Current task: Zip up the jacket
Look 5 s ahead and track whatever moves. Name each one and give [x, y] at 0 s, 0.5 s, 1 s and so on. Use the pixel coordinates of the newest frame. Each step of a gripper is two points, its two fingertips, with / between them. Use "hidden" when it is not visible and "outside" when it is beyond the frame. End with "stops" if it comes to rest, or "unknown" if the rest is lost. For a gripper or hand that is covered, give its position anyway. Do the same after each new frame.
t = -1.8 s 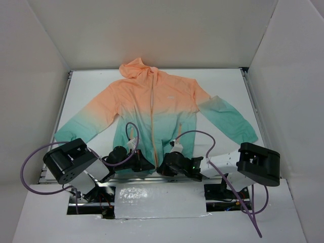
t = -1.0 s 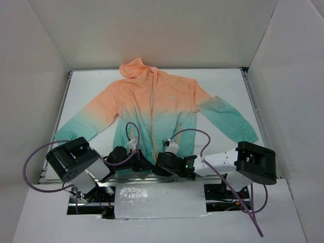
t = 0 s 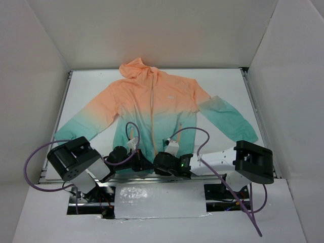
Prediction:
robot's left gripper: [155, 166]/[155, 166] [154, 164]/[154, 164] [155, 164]/[155, 164] [156, 164]/[156, 164] [156, 166]/[156, 166] [157, 168]/[157, 168] [158, 166]/[158, 166] [164, 152]/[164, 152] [163, 154]/[163, 154] [162, 158]/[162, 158] [163, 158]/[163, 158]
robot's right gripper: [155, 169]/[160, 169] [154, 168]/[157, 168] [157, 165]/[163, 166] [158, 165]/[162, 165] [158, 168]/[164, 168] [154, 177]/[163, 177] [158, 178]/[164, 179] [165, 158]/[171, 161] [165, 162]/[170, 164] [162, 159]/[167, 162] [164, 161]/[167, 162]

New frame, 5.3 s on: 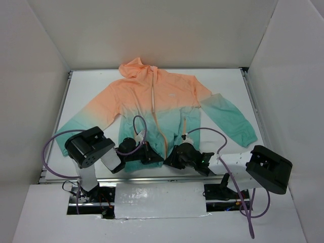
robot's right gripper: [164, 162]/[166, 163] [166, 163]/[170, 164] [164, 162]/[169, 161] [165, 164]/[169, 163] [165, 164]/[170, 162] [165, 163]/[169, 161] [166, 162]/[170, 161] [167, 161]/[171, 160] [171, 159]/[173, 158] [170, 159]/[172, 159] [169, 160]/[169, 160]

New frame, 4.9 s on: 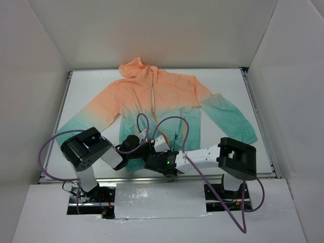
robot's left gripper: [165, 158]/[165, 158] [164, 159]/[164, 159] [162, 162]/[162, 162] [159, 161]/[159, 161] [158, 160]/[158, 160] [156, 163]/[156, 163] [157, 159]/[157, 159] [156, 159]/[156, 159] [155, 159]/[155, 159] [159, 158]/[159, 158] [160, 155]/[160, 155]
robot's right gripper: [169, 160]/[169, 160] [168, 163]/[168, 163] [166, 167]/[166, 167] [162, 161]/[162, 161] [160, 159]/[160, 159] [159, 161]/[159, 161] [157, 155]/[157, 155] [160, 151]/[160, 151] [161, 153]/[163, 152] [161, 163]/[165, 160] [162, 161]/[167, 157]

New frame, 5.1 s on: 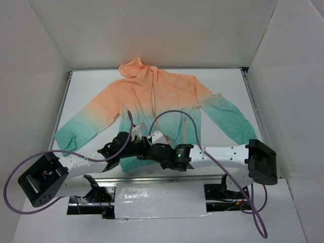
robot's left gripper: [160, 155]/[160, 155] [160, 156]/[160, 156] [160, 156]/[160, 156] [160, 156]/[160, 156] [160, 156]/[160, 156] [160, 157]/[160, 157] [158, 157]/[158, 157] [156, 158]/[156, 158] [154, 155]/[154, 155] [152, 156]/[152, 156] [150, 152]/[150, 152]
robot's right gripper: [162, 161]/[167, 157] [161, 159]/[166, 156] [163, 159]/[165, 158] [165, 162]/[168, 160] [166, 160]/[166, 160] [166, 160]/[166, 160] [163, 160]/[163, 160] [162, 157]/[162, 157] [162, 141]/[162, 141] [161, 116]/[161, 116] [164, 86]/[164, 86]

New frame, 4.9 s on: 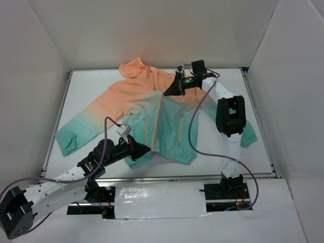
orange and teal hooded jacket: [156, 114] [157, 116] [158, 120] [159, 124] [159, 127] [159, 128] [159, 128] [159, 128] [159, 128] [159, 131] [159, 133]
robot's left gripper: [150, 150]/[150, 150] [141, 156]/[149, 159] [144, 125]/[157, 128] [150, 123]/[161, 127] [153, 125]/[160, 128] [157, 124]/[157, 124] [145, 127]/[156, 131] [151, 122]/[162, 128] [159, 123]/[159, 123] [147, 135]/[147, 135] [139, 139]/[139, 139]
robot's right gripper: [165, 94]/[165, 94] [169, 90]/[169, 90] [160, 118]/[160, 118] [161, 119]/[161, 119] [159, 121]/[159, 121] [158, 121]/[158, 121] [159, 121]/[159, 121] [159, 121]/[159, 121] [159, 120]/[159, 120] [163, 107]/[163, 107] [173, 90]/[173, 90]

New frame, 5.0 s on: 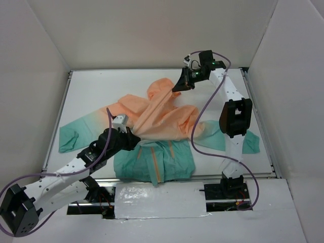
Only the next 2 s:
orange and teal hooded jacket: [159, 134] [162, 125] [166, 123] stops
robot's left gripper: [139, 139]/[139, 139] [139, 142]/[152, 144] [135, 149]/[149, 150] [109, 117]/[125, 110] [56, 129]/[72, 117]
robot's right gripper: [174, 90]/[174, 90] [185, 62]/[185, 62] [182, 54]/[194, 56] [197, 77]/[214, 77] [226, 121]/[242, 120]

